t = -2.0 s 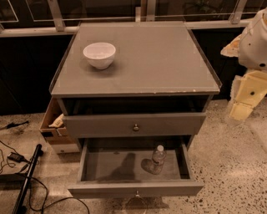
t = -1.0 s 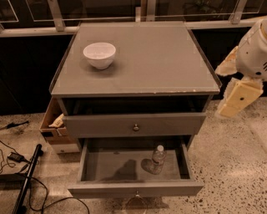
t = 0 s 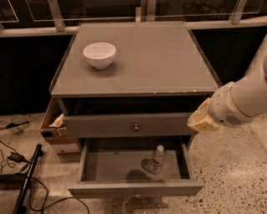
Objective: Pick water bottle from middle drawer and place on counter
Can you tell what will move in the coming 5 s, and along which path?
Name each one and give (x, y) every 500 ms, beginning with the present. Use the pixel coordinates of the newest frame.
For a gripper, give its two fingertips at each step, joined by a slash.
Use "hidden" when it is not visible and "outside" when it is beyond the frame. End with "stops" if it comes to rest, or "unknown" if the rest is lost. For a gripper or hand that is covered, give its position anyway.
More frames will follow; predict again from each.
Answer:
robot gripper with yellow fingers: (189, 125)/(190, 118) (187, 132)/(188, 126) (186, 140)/(187, 134) (181, 147)/(182, 142) (177, 154)/(177, 150) (177, 160)/(178, 155) (177, 166)/(178, 161) (172, 168)/(175, 161) (167, 172)/(174, 155) (162, 176)/(173, 149) (157, 175)/(170, 147)

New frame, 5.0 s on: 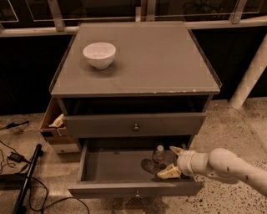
clear plastic water bottle: (158, 160) (158, 160) (158, 160) (158, 160) (157, 159) (157, 159) (158, 159) (159, 153) (161, 139) (162, 131) (162, 128)
robot gripper with yellow fingers: (157, 175)/(170, 147) (154, 173)/(166, 146) (152, 172)/(164, 145) (150, 169)/(161, 147) (149, 166)/(158, 148) (148, 164)/(155, 150) (149, 163)/(154, 153) (150, 157)/(155, 146) (151, 144)/(156, 132) (151, 136)/(157, 124) (151, 133)/(157, 120)

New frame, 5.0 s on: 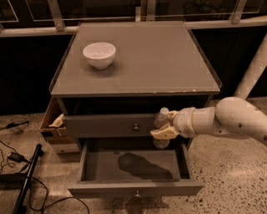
clear plastic water bottle: (162, 128) (166, 100) (169, 62) (169, 55) (169, 49) (165, 45) (161, 46) (158, 51) (157, 56) (156, 59) (156, 60)
robot gripper with yellow fingers: (151, 133)/(157, 120) (151, 105)/(159, 92) (153, 69)/(161, 53) (152, 62)/(161, 46) (152, 56)/(161, 41) (149, 50)/(157, 36) (146, 49)/(153, 37) (144, 53)/(151, 42) (143, 58)/(150, 47) (142, 61)/(150, 50) (141, 61)/(149, 50)

